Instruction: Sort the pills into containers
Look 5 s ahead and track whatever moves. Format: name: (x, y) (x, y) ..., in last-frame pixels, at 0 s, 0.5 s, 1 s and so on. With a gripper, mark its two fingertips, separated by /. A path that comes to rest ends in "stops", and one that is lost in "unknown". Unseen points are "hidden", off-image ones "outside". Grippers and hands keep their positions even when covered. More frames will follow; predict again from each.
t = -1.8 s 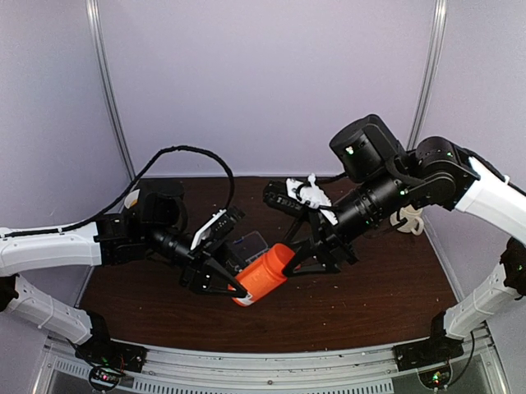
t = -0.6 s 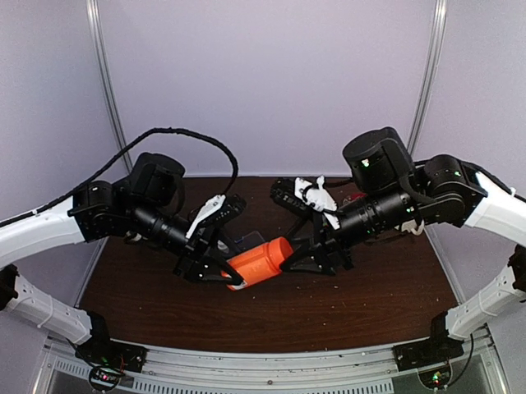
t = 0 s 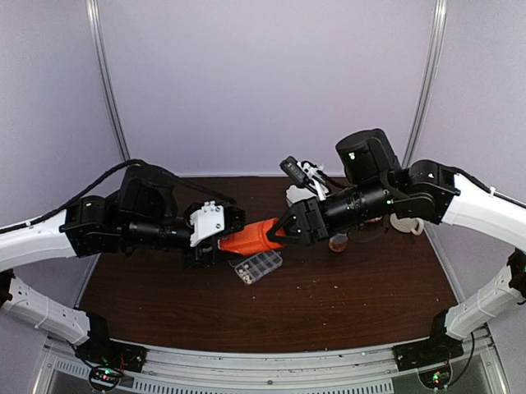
orange pill bottle: (252, 237) (266, 219) (269, 238) (272, 258) (272, 270) (270, 273) (268, 273) (257, 248) (255, 227) (265, 211) (274, 234)
robot's left gripper: (239, 229)/(241, 254) (246, 208)/(250, 235) (245, 220)/(249, 244) (259, 262)/(253, 281) (260, 268)/(251, 286) (260, 272)/(250, 289) (258, 273)/(249, 290) (244, 241)/(242, 263) (240, 216)/(244, 241) (247, 198)/(251, 221) (255, 221)/(260, 245)
robot's right gripper: (268, 238)/(280, 234) (272, 228)/(286, 235) (317, 234)/(323, 218) (328, 258)/(321, 211) (308, 280)/(294, 233) (301, 284)/(287, 242) (294, 282)/(284, 251) (274, 255)/(275, 230) (265, 234)/(279, 228) (272, 216)/(285, 221) (317, 204)/(338, 201)

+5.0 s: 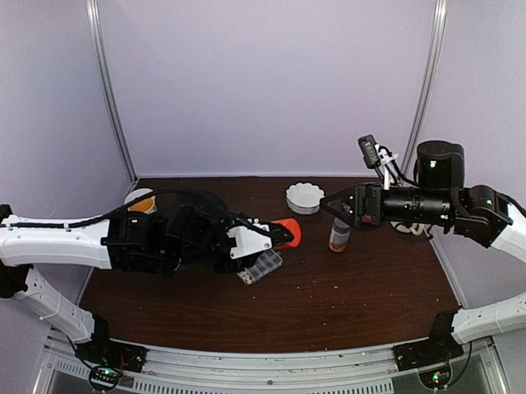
orange pill bottle: (275, 234) (284, 258) (292, 275) (293, 276) (293, 275) (292, 274) (290, 272) (305, 276) (352, 255) (358, 256) (364, 257)
robot's left gripper: (255, 224)/(260, 248) (272, 253)/(272, 278) (280, 271)/(275, 293) (280, 273)/(275, 295) (280, 272)/(275, 294) (280, 272)/(275, 294) (276, 267)/(273, 288) (254, 232)/(259, 272) (234, 218)/(249, 255) (215, 212)/(237, 243) (211, 215)/(233, 246)
robot's right gripper: (321, 203)/(342, 198) (338, 223)/(355, 190) (328, 267)/(324, 217) (312, 288)/(304, 245) (310, 287)/(303, 250) (308, 283)/(303, 255) (302, 279)/(303, 254) (318, 282)/(322, 259) (355, 255)/(368, 244) (363, 256)/(378, 246) (356, 239)/(383, 224)

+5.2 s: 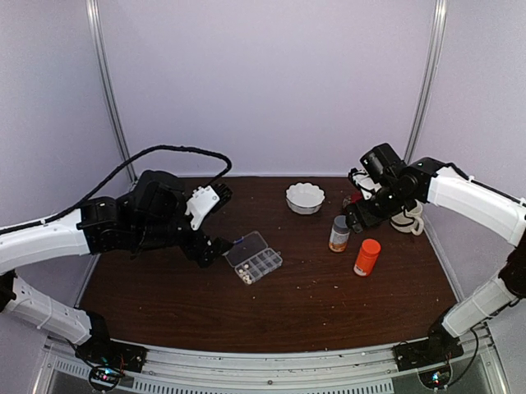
grey bottle with white and orange label: (339, 235) (340, 235) (340, 235) (335, 231) (306, 214) (270, 213) (252, 209) (250, 212) (256, 223) (253, 232) (247, 225)
grey bottle cap with orange rim: (342, 222) (342, 222) (342, 222) (339, 219) (319, 202) (293, 197) (277, 193) (275, 197) (282, 212) (279, 222) (272, 214)
robot's left gripper: (208, 215)/(231, 245) (204, 214)/(229, 243) (205, 213)/(229, 242) (205, 215)/(229, 243) (219, 215)/(242, 243) (237, 211)/(250, 246) (238, 208)/(247, 244) (238, 214)/(243, 235) (250, 233)/(245, 252) (241, 233)/(235, 254) (236, 226)/(231, 249)
robot's right gripper: (349, 224)/(377, 212) (335, 223)/(355, 214) (336, 224)/(353, 217) (335, 224)/(350, 218) (314, 201)/(327, 197) (289, 196)/(297, 193) (273, 192)/(279, 190) (270, 196)/(277, 193) (284, 218)/(281, 199) (289, 231)/(282, 183) (287, 231)/(284, 196)

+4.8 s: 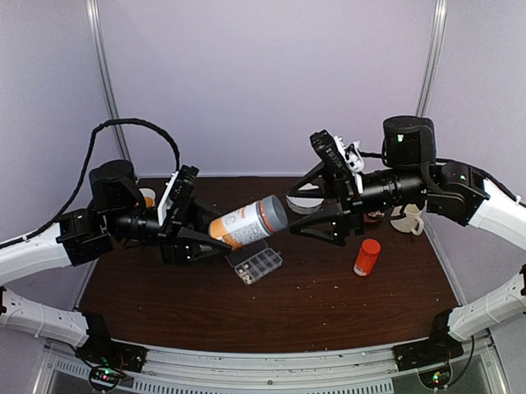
grey bottle with white and orange label: (247, 225) (247, 225) (247, 225) (249, 227) (253, 235) (254, 239) (244, 223) (237, 212) (237, 214) (236, 216) (237, 218)
grey bottle cap with orange rim: (272, 214) (272, 214) (272, 215) (275, 218) (281, 229) (281, 233) (270, 215) (263, 201) (263, 203) (263, 205) (264, 208)
robot's left gripper: (235, 226)/(230, 248) (236, 226)/(231, 248) (236, 226)/(231, 249) (239, 227)/(235, 249) (243, 237)/(236, 258) (241, 240)/(238, 259) (230, 221)/(230, 244) (224, 211)/(225, 235) (226, 214)/(226, 238) stops
robot's right gripper: (290, 230)/(287, 193) (277, 234)/(274, 204) (275, 230)/(273, 203) (279, 232)/(276, 207) (287, 247)/(277, 215) (296, 266)/(283, 206) (293, 226)/(295, 179) (272, 216)/(283, 193) (255, 212)/(266, 203) (254, 211)/(262, 204) (258, 210)/(264, 204)

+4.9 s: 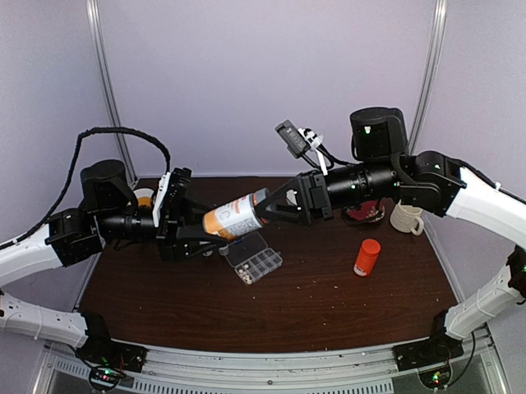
grey bottle with white and orange label: (236, 218) (239, 220) (246, 232) (251, 237) (257, 239) (266, 239) (271, 252) (270, 255) (268, 259) (264, 254) (256, 240)
grey bottle cap with orange rim: (263, 207) (266, 210) (275, 225) (281, 236) (286, 240) (296, 240) (299, 251) (298, 254) (296, 257) (291, 250) (282, 233)
robot's left gripper: (226, 216)/(226, 241) (227, 217)/(226, 242) (234, 226)/(231, 250) (238, 230)/(234, 255) (244, 232)/(239, 256) (254, 233)/(247, 255) (261, 254)/(254, 274) (258, 253)/(250, 274) (259, 260)/(249, 279) (254, 255)/(245, 275) (244, 245)/(239, 267)
robot's right gripper: (257, 210)/(264, 204) (260, 216)/(264, 206) (275, 242)/(266, 209) (282, 248)/(274, 218) (287, 246)/(280, 223) (296, 248)/(285, 224) (301, 262)/(287, 239) (298, 260)/(285, 237) (297, 263)/(285, 247) (304, 269)/(289, 223) (312, 266)/(313, 199)

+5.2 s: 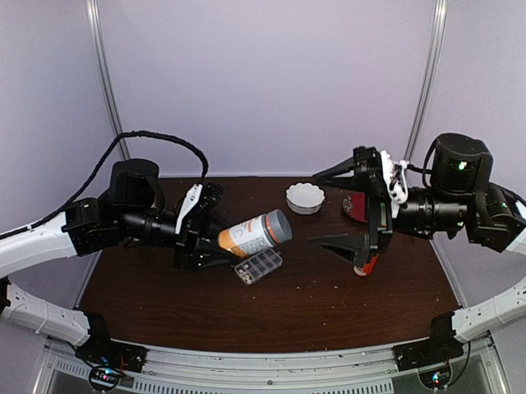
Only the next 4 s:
grey bottle with white and orange label: (253, 235) (249, 226) (246, 221) (246, 225) (251, 228) (254, 232) (255, 238) (242, 230) (223, 209)
grey bottle cap with orange rim: (279, 227) (274, 216) (271, 211) (272, 215) (277, 217) (292, 219) (312, 223) (312, 233) hidden
robot's left gripper: (241, 236)/(238, 259) (234, 220)/(235, 244) (234, 222)/(235, 246) (235, 224)/(235, 248) (241, 225)/(240, 250) (243, 232)/(240, 256) (246, 244)/(243, 266) (231, 235)/(236, 254) (211, 218)/(223, 232)
robot's right gripper: (308, 240)/(314, 179) (274, 205)/(289, 197) (262, 211)/(278, 213) (263, 218)/(273, 219) (276, 230)/(277, 212) (299, 239)/(293, 206) (309, 229)/(307, 195) (304, 242)/(315, 224) (308, 276)/(321, 264)

